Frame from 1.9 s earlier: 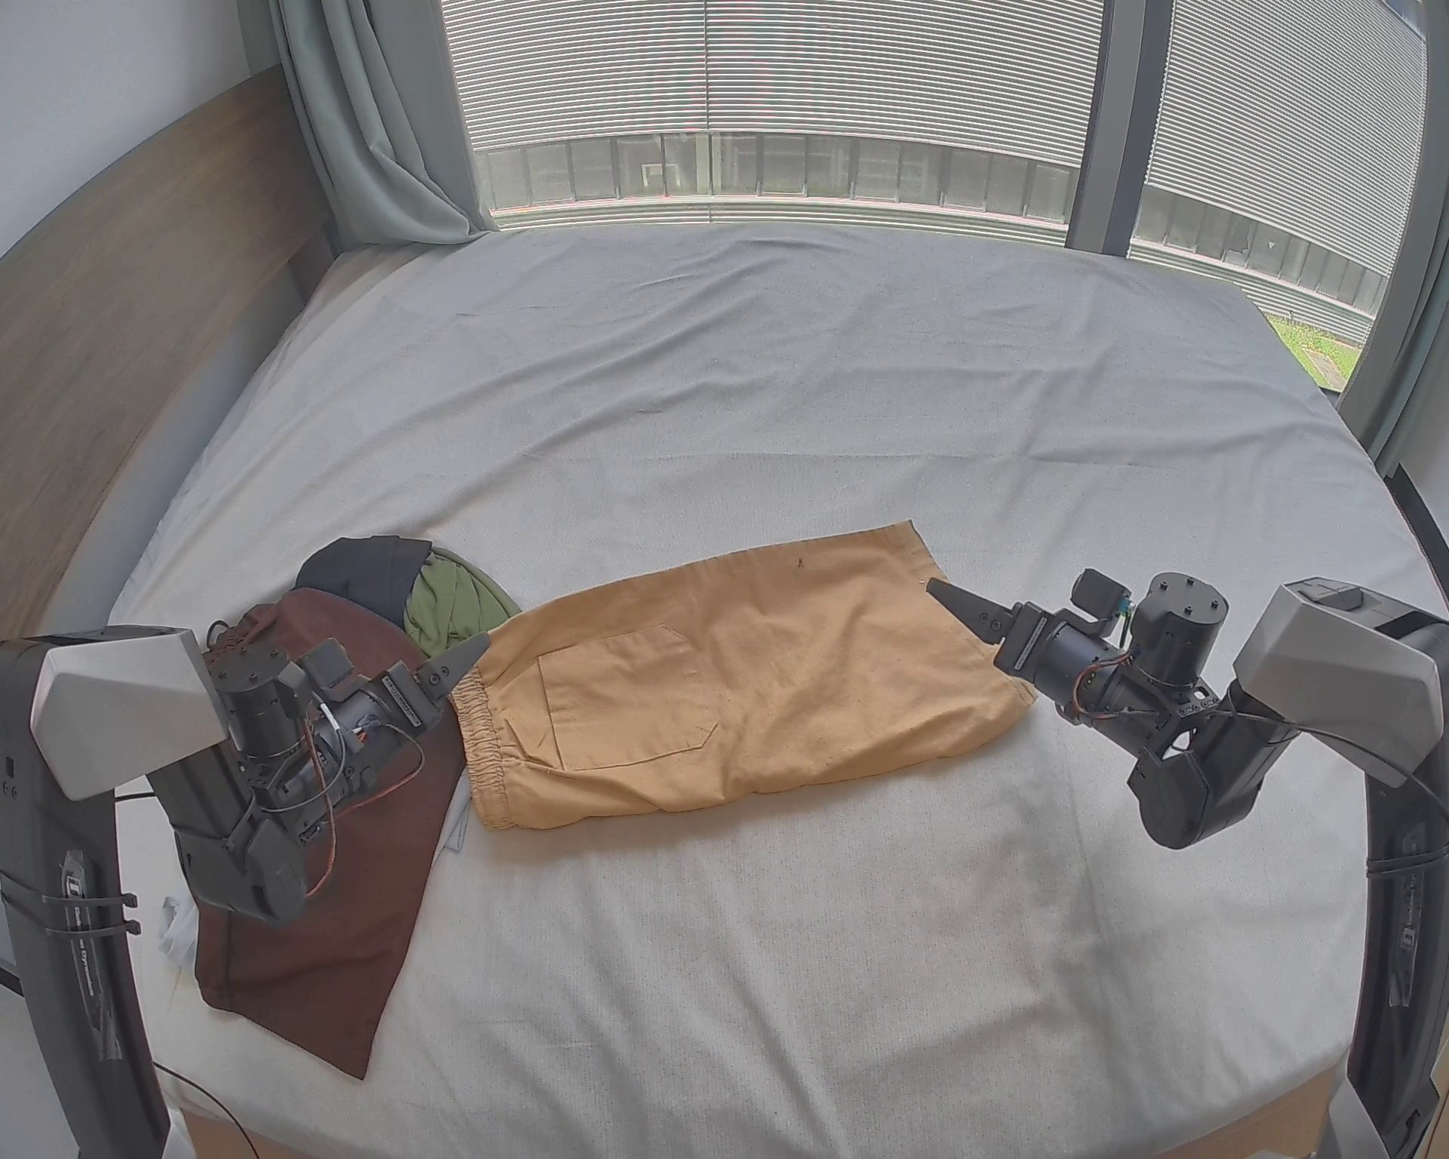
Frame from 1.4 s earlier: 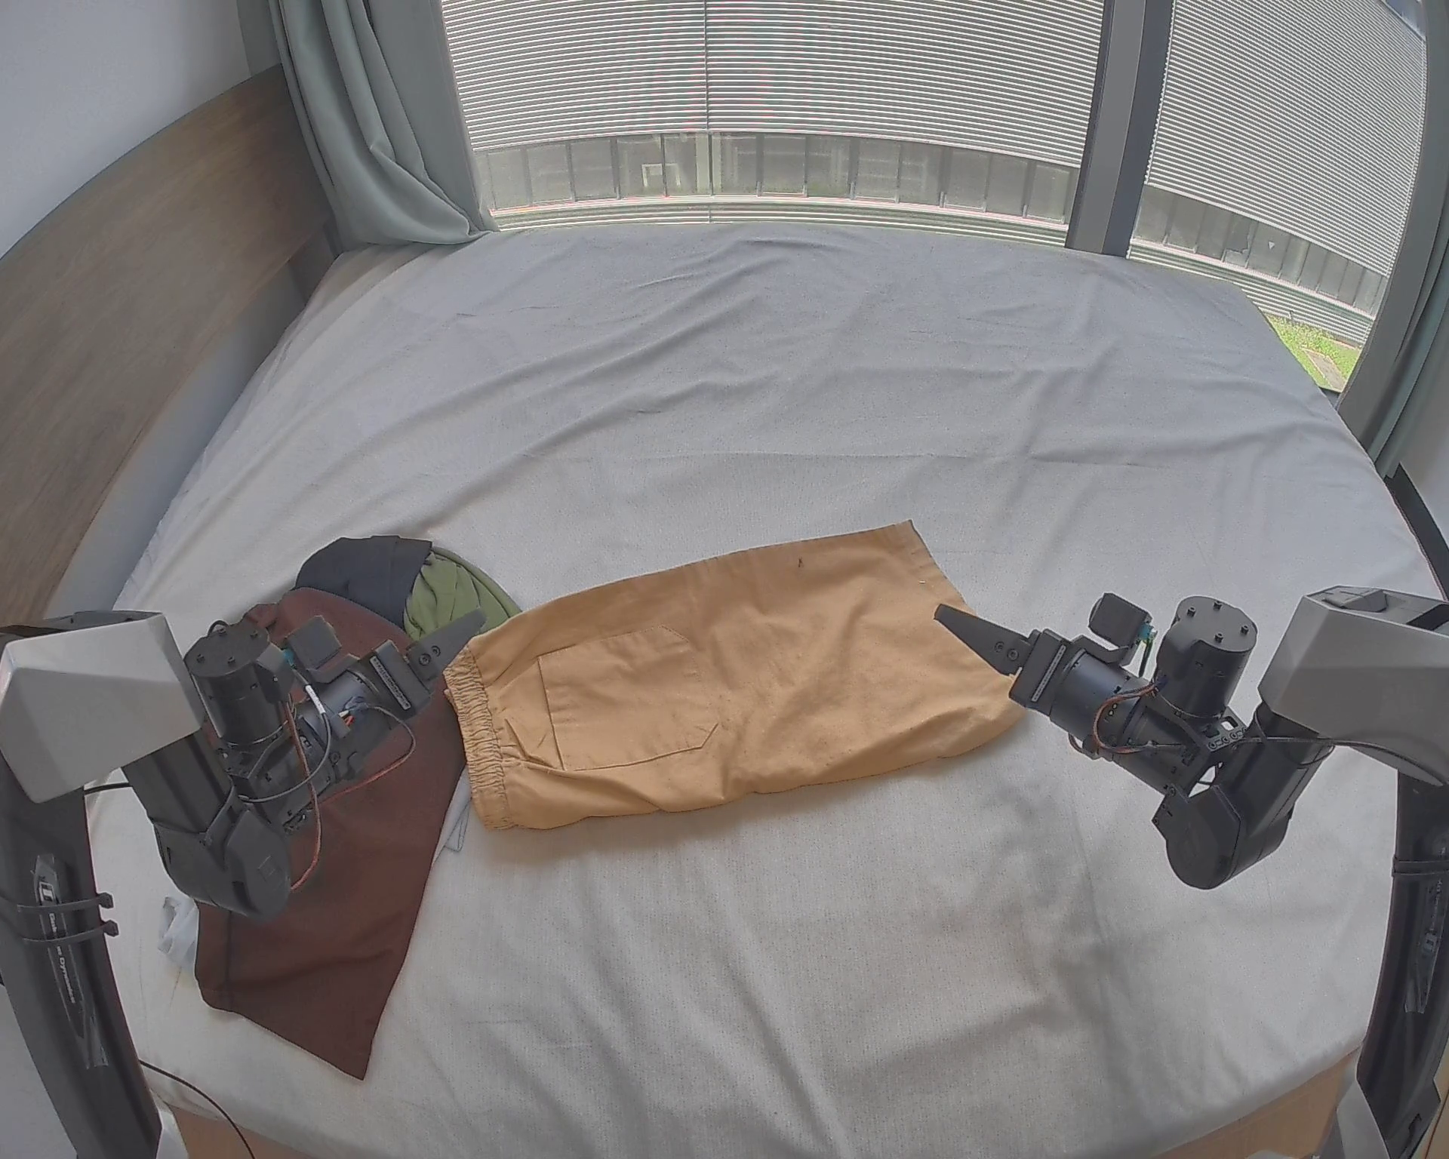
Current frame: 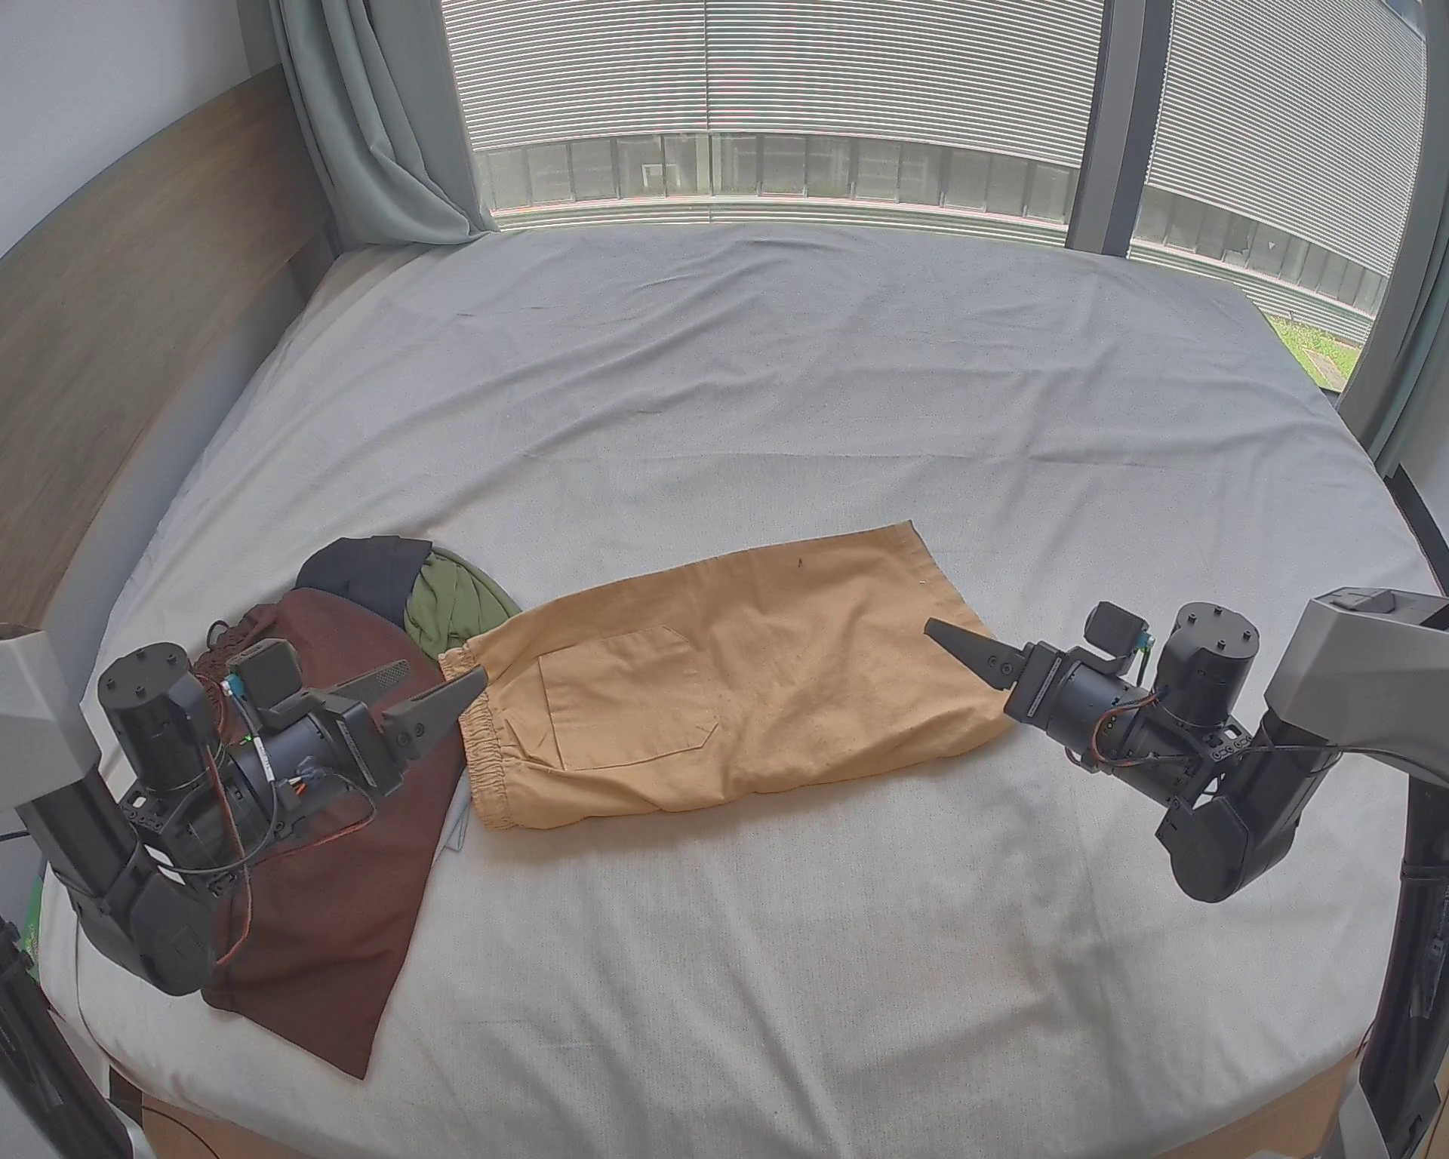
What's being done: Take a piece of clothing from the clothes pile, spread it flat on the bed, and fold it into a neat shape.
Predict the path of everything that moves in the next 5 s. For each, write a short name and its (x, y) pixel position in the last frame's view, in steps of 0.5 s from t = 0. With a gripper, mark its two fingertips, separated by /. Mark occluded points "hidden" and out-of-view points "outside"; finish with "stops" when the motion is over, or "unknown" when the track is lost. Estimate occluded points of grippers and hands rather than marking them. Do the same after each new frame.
tan shorts: (743, 675) (743, 675) (743, 675) (743, 675) (743, 675) (743, 675) (743, 675) (744, 676) (752, 690) (772, 727) (793, 781)
robot's left gripper: (407, 670)/(482, 678) (400, 665)/(476, 679) (404, 675)/(481, 691) (403, 676)/(480, 691) (407, 682)/(484, 698) (411, 688)/(488, 704) (426, 699)/(504, 717) (433, 704)/(511, 722) (438, 691)/(516, 709) (443, 683)/(512, 694) (436, 685)/(500, 696)
robot's right gripper: (932, 622)/(982, 641) (924, 660)/(975, 677) (911, 709)/(965, 724) (884, 753)/(939, 766) (847, 734)/(904, 751) (823, 711)/(871, 744) (840, 727)/(850, 735) (848, 729)/(851, 731) (860, 744)/(863, 746) (883, 790)/(887, 791) (915, 876)/(920, 877)

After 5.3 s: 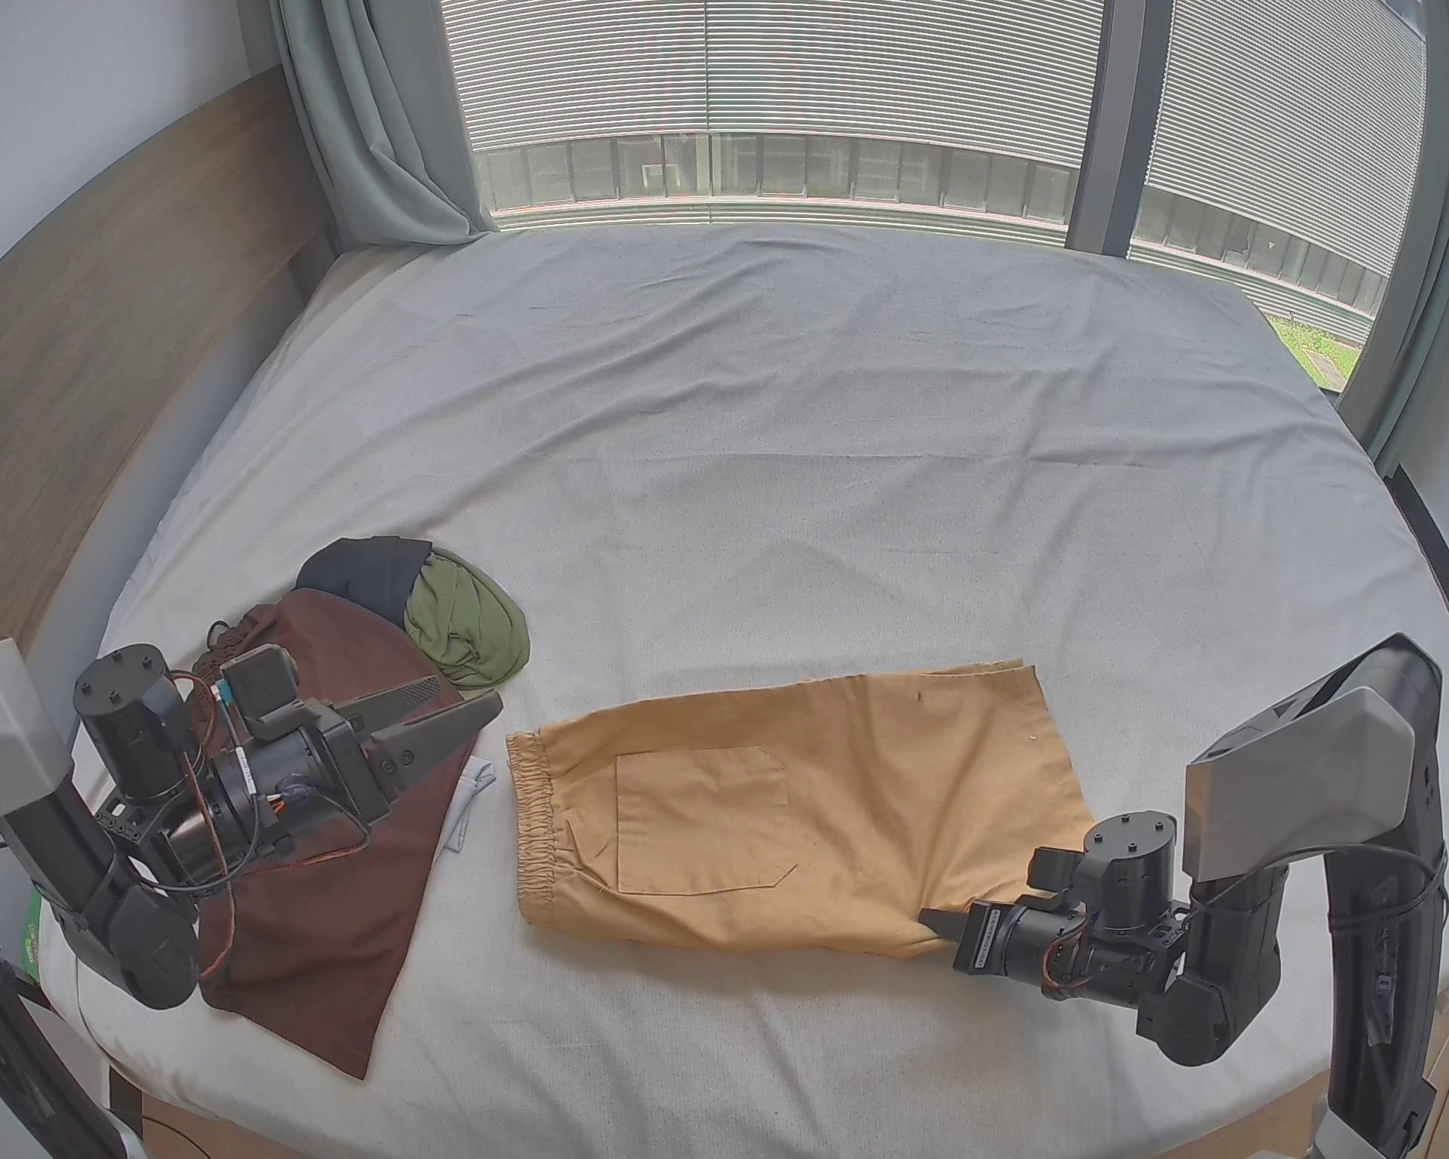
robot's left gripper: (437, 687)/(495, 704) (440, 682)/(498, 701) (440, 683)/(497, 703) (439, 683)/(496, 702) (440, 682)/(498, 701) (448, 676)/(507, 706) (452, 713)/(509, 751) (470, 754)/(522, 765) (488, 815)/(542, 813) (518, 860)/(578, 855) (547, 866)/(601, 831)
robot's right gripper: (923, 912)/(928, 912) (893, 915)/(955, 920) (884, 937)/(960, 937) (870, 956)/(948, 943) (860, 905)/(936, 885) (859, 833)/(927, 805) (886, 830)/(958, 798) (881, 835)/(953, 802) (873, 840)/(945, 807) (868, 849)/(942, 817) (862, 853)/(936, 822)

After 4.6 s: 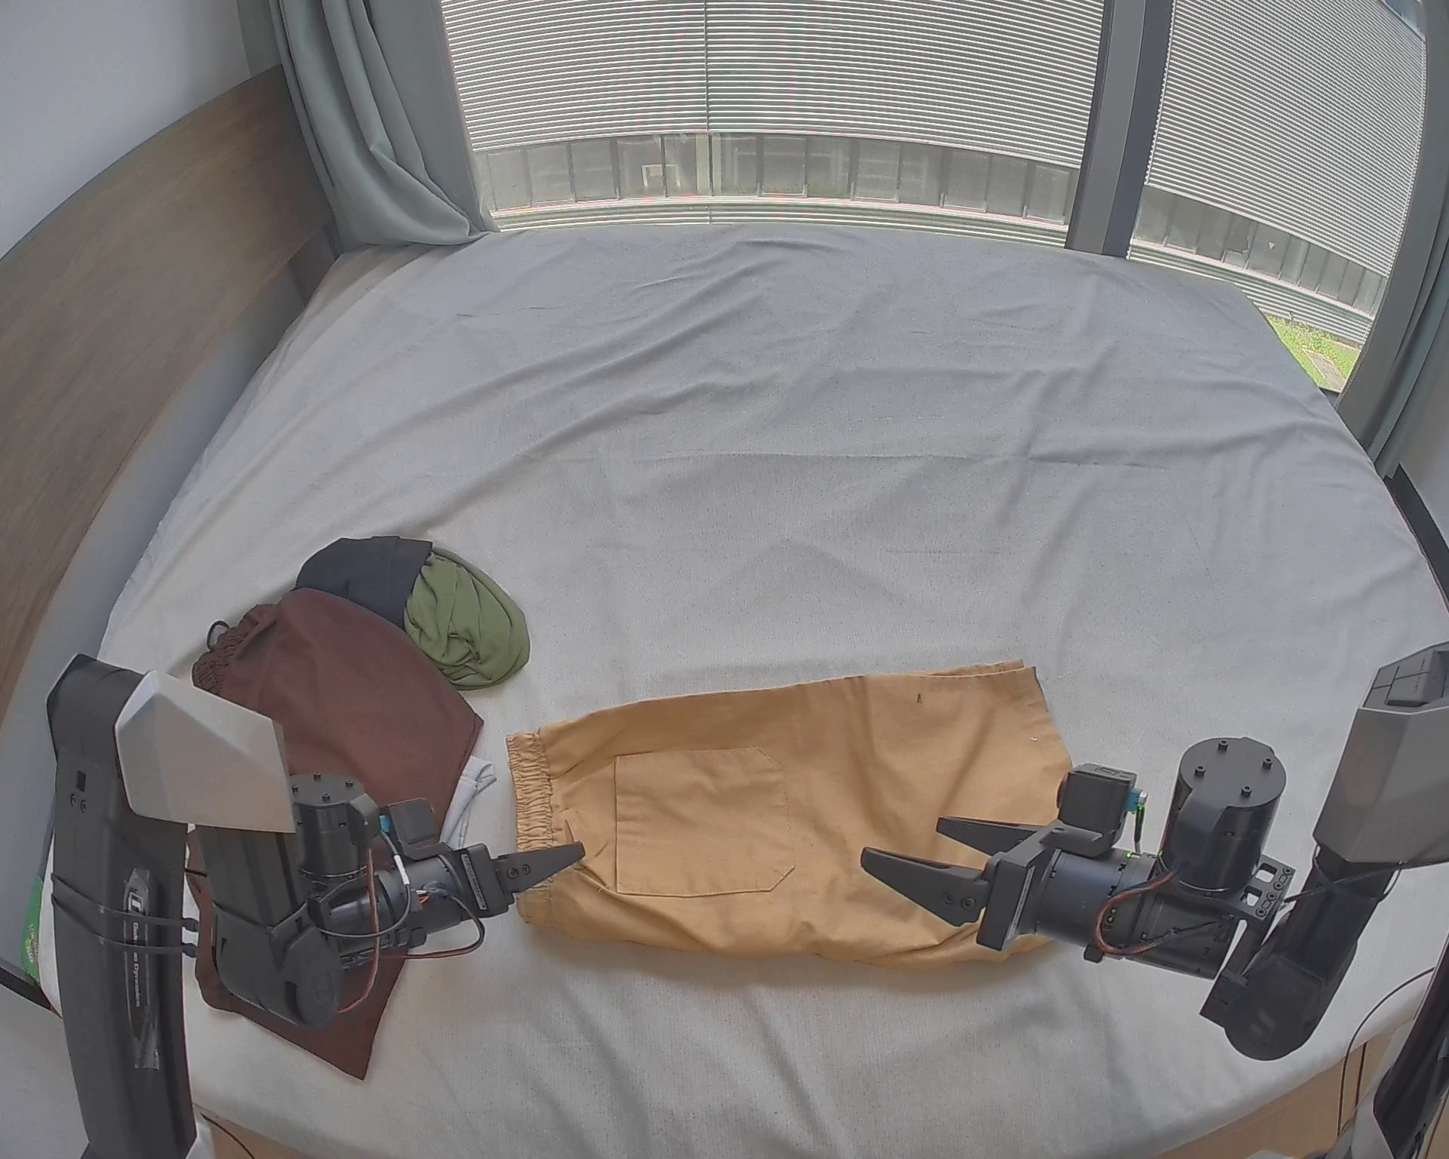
tan shorts: (806, 817) (806, 817) (806, 817) (805, 816) (804, 815) (786, 811) (764, 806) (728, 808) (688, 810) (665, 810) (659, 811)
robot's left gripper: (523, 865)/(582, 855) (553, 863)/(606, 825) (559, 851)/(613, 813) (582, 837)/(588, 832) (577, 826)/(584, 822) (562, 801)/(568, 796) (529, 782)/(534, 777) (483, 766)/(486, 761) (446, 752)/(448, 747) (415, 743)/(416, 738) (413, 743)/(414, 738)

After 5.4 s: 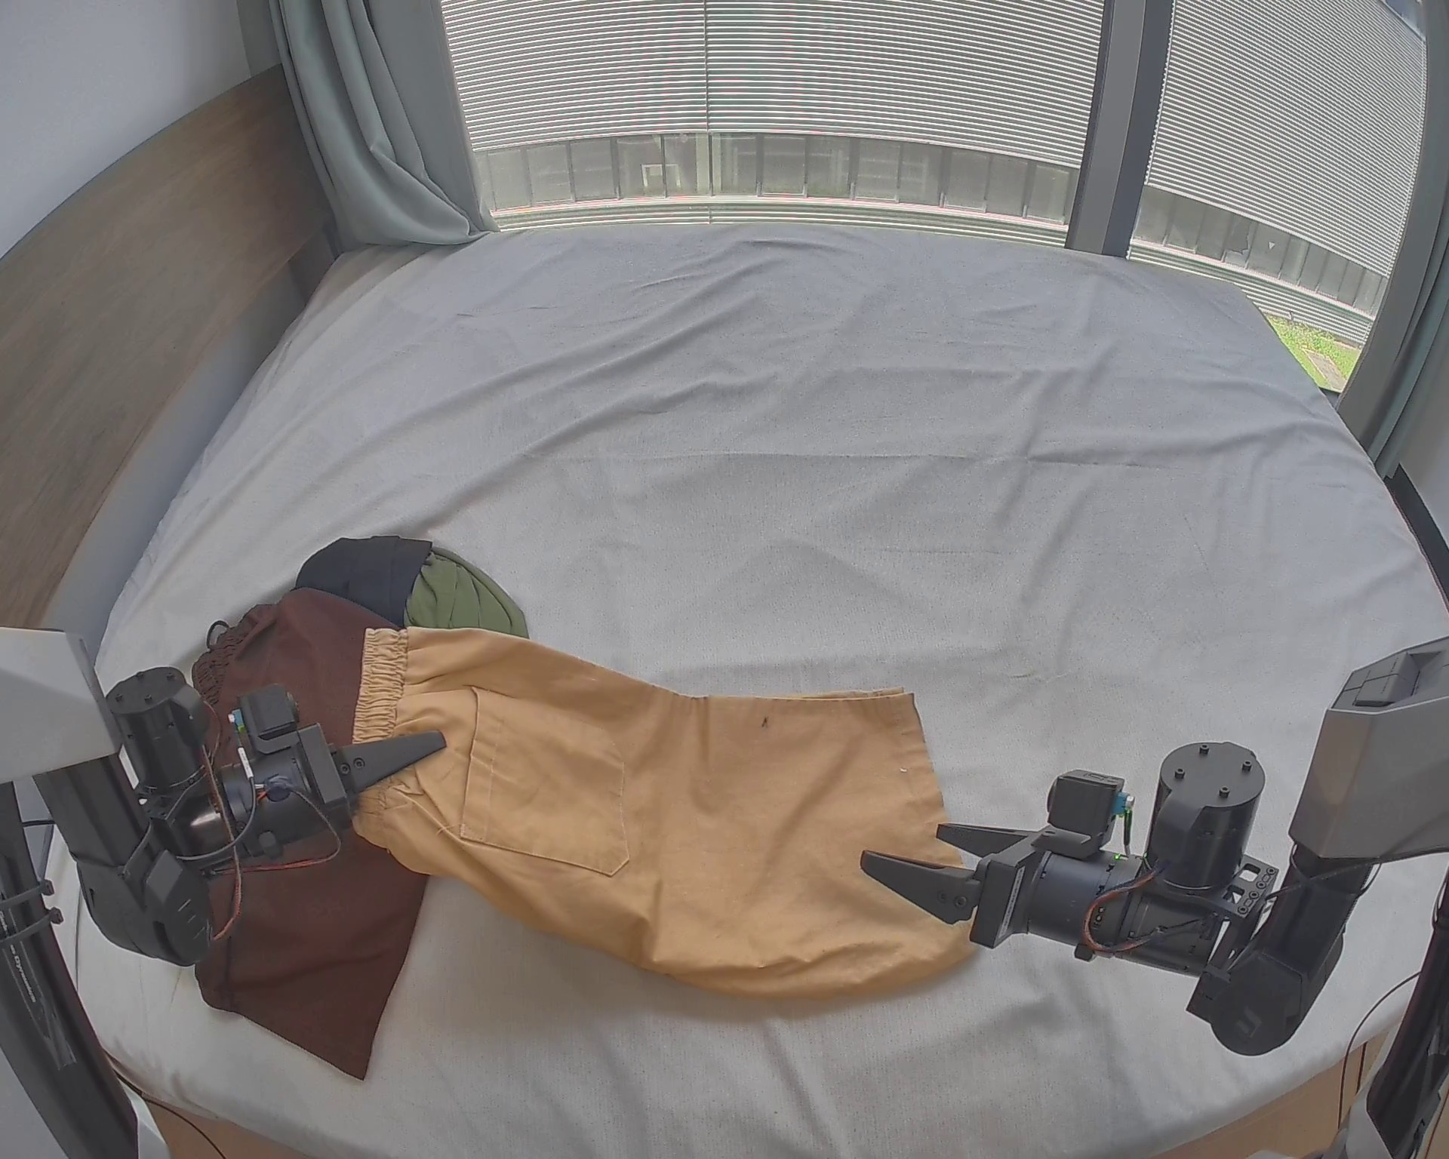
tan shorts: (668, 813) (697, 813) (724, 815) (753, 817) (775, 819) (794, 824) (806, 832) (810, 838) (813, 843) stops
robot's left gripper: (441, 747)/(442, 743) (502, 750)/(506, 746) (553, 756)/(558, 753) (613, 761)/(618, 758) (666, 759)/(673, 757) (727, 758)/(734, 755) (784, 778)/(791, 775) (796, 795)/(804, 792) (791, 803)/(834, 790) (780, 805)/(846, 786) (733, 782)/(798, 757)
robot's right gripper: (866, 853)/(940, 826) (866, 851)/(940, 824) (868, 849)/(941, 822) (875, 835)/(948, 810) (887, 819)/(960, 795) (893, 804)/(966, 780) (909, 779)/(981, 761) (913, 775)/(984, 758) (912, 776)/(983, 759) (911, 779)/(982, 762) (891, 817)/(964, 798)

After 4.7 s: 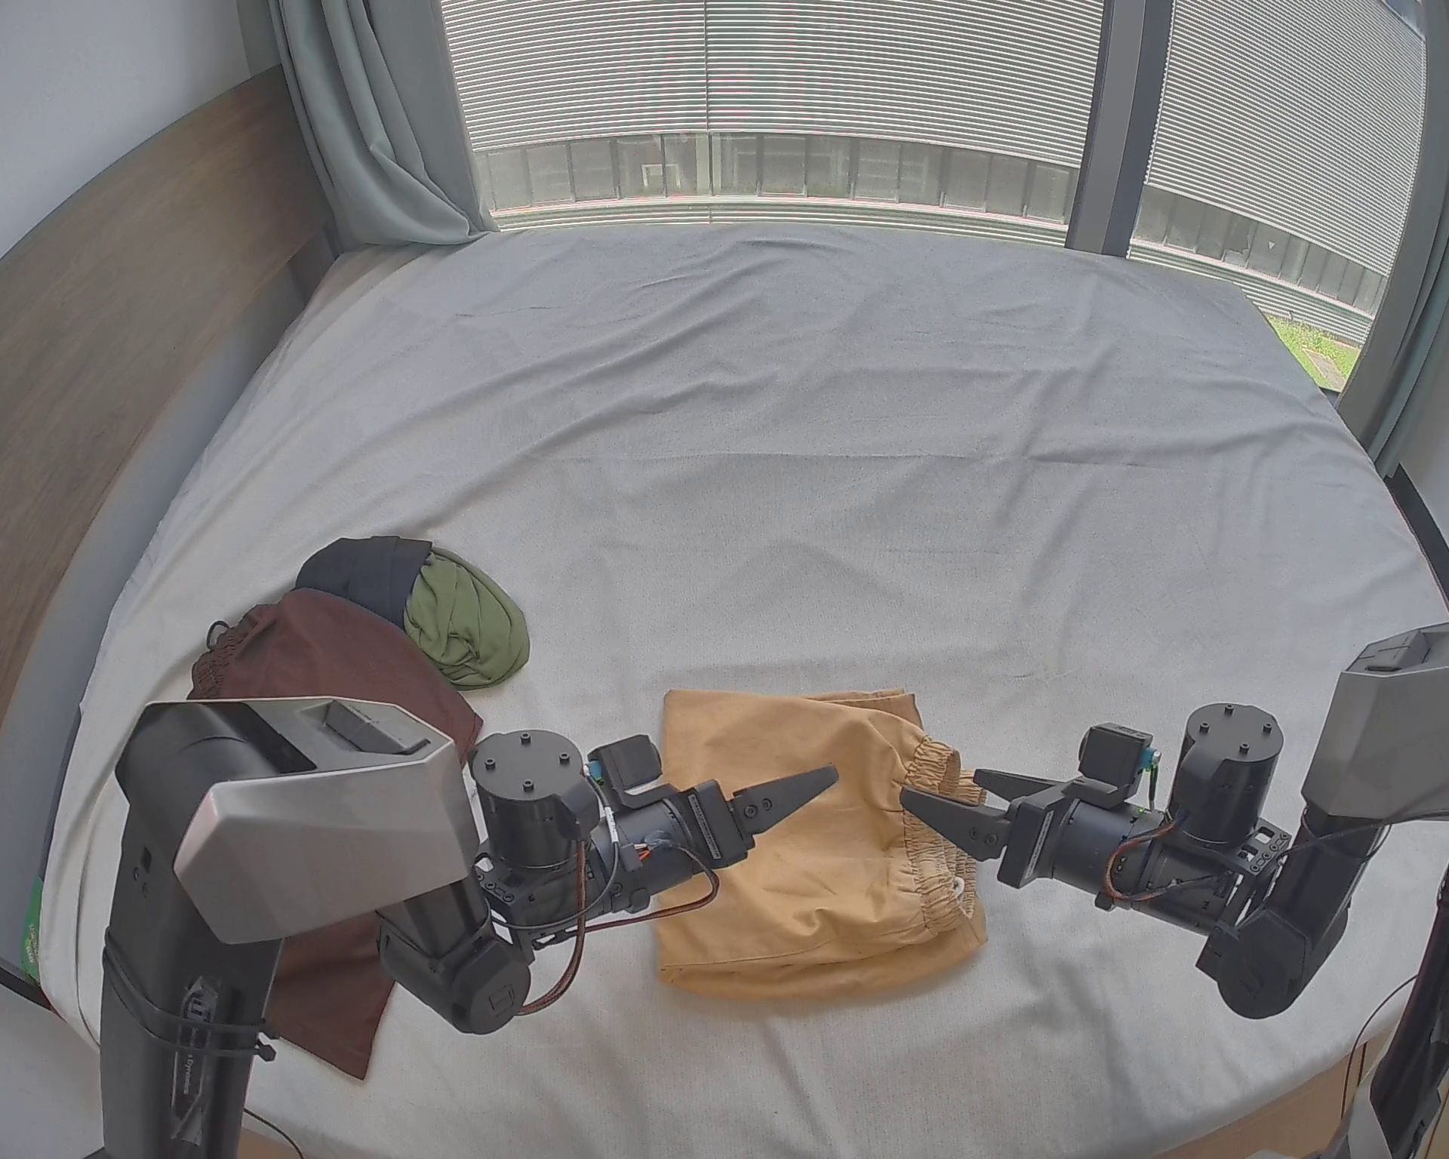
robot's left gripper: (766, 798)/(832, 777) (704, 775)/(769, 754) (602, 750)/(665, 742) (532, 729)/(591, 722) (524, 736)/(585, 739) (523, 734)/(584, 737) (513, 730)/(578, 748) (512, 736)/(577, 756) (515, 738)/(579, 765) (509, 753)/(572, 801) (508, 754)/(571, 802)
robot's right gripper: (906, 789)/(977, 771) (876, 841)/(949, 821) (852, 882)/(925, 862) (851, 913)/(925, 893) (861, 948)/(936, 927) (865, 956)/(940, 932) (924, 889)/(997, 864) (935, 909)/(1007, 887) (926, 919)/(996, 906) (897, 912)/(963, 915) (867, 914)/(932, 922)

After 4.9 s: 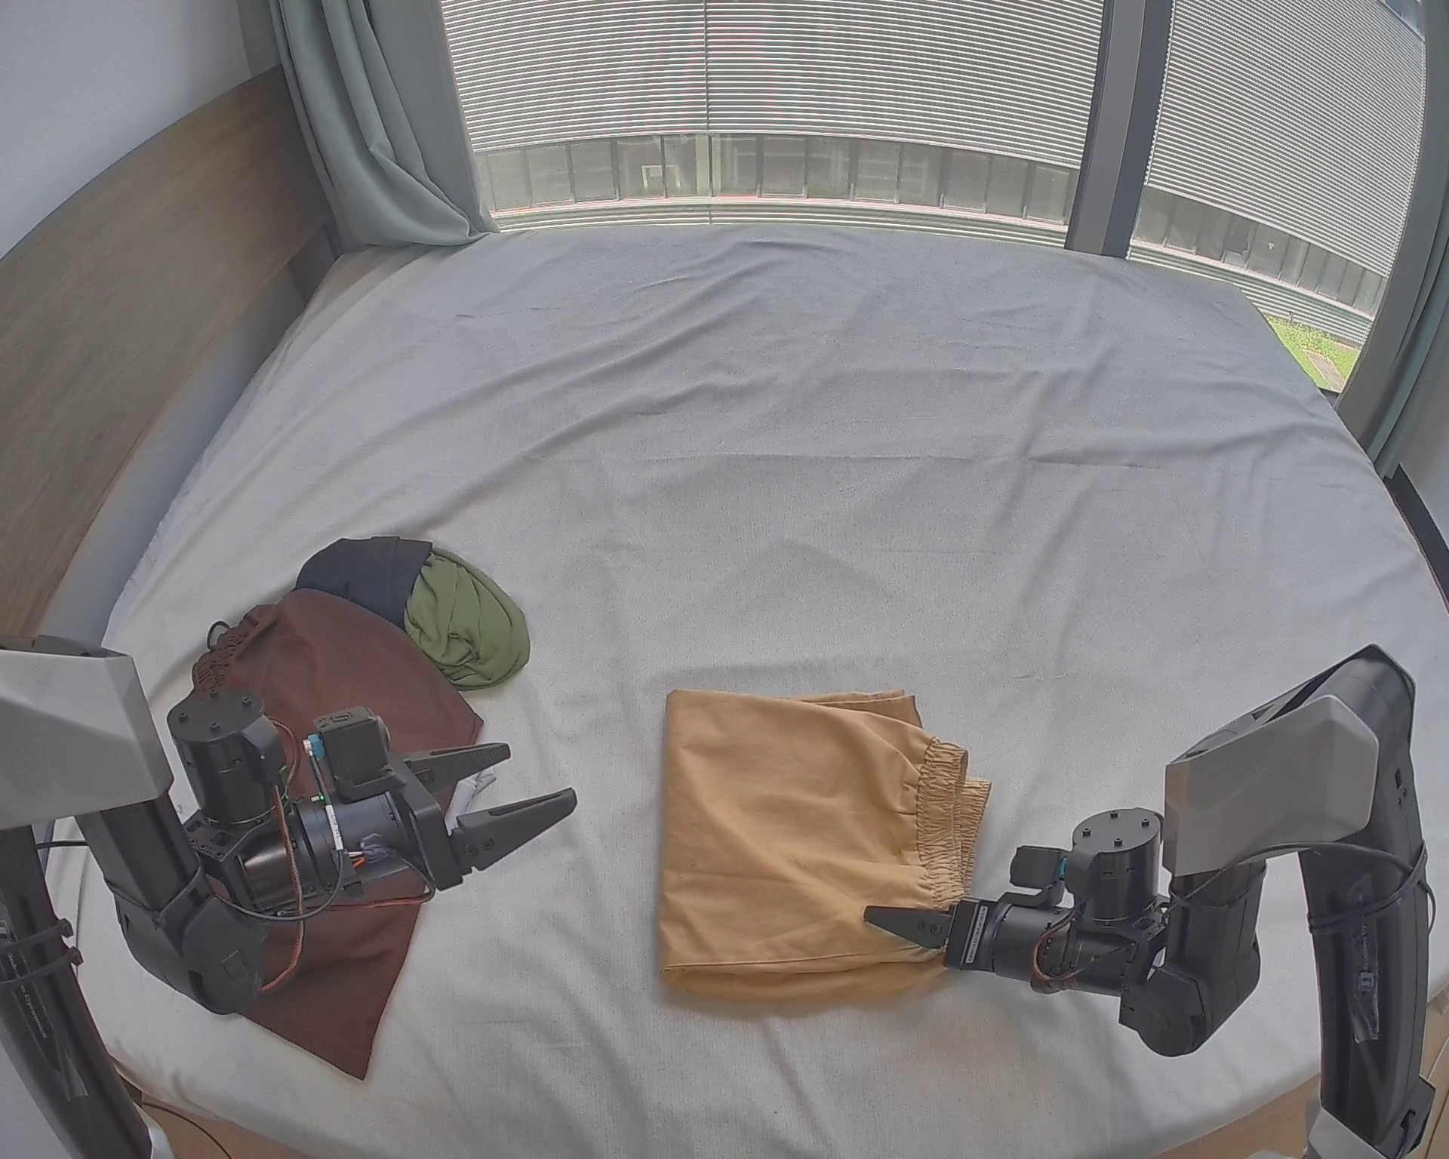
tan shorts: (817, 847) (817, 847) (816, 845) (812, 840) (808, 832) (801, 814) (796, 774) (798, 716) (799, 608) (783, 584) (783, 600)
robot's right gripper: (867, 914)/(932, 922) (890, 920)/(910, 922) (894, 919)/(906, 921) (884, 879)/(895, 881) (871, 844)/(881, 845) (861, 818)/(870, 820) (860, 752)/(868, 754) (864, 680)/(871, 683) (863, 555)/(868, 558) (830, 528)/(836, 531) (836, 549)/(841, 552)

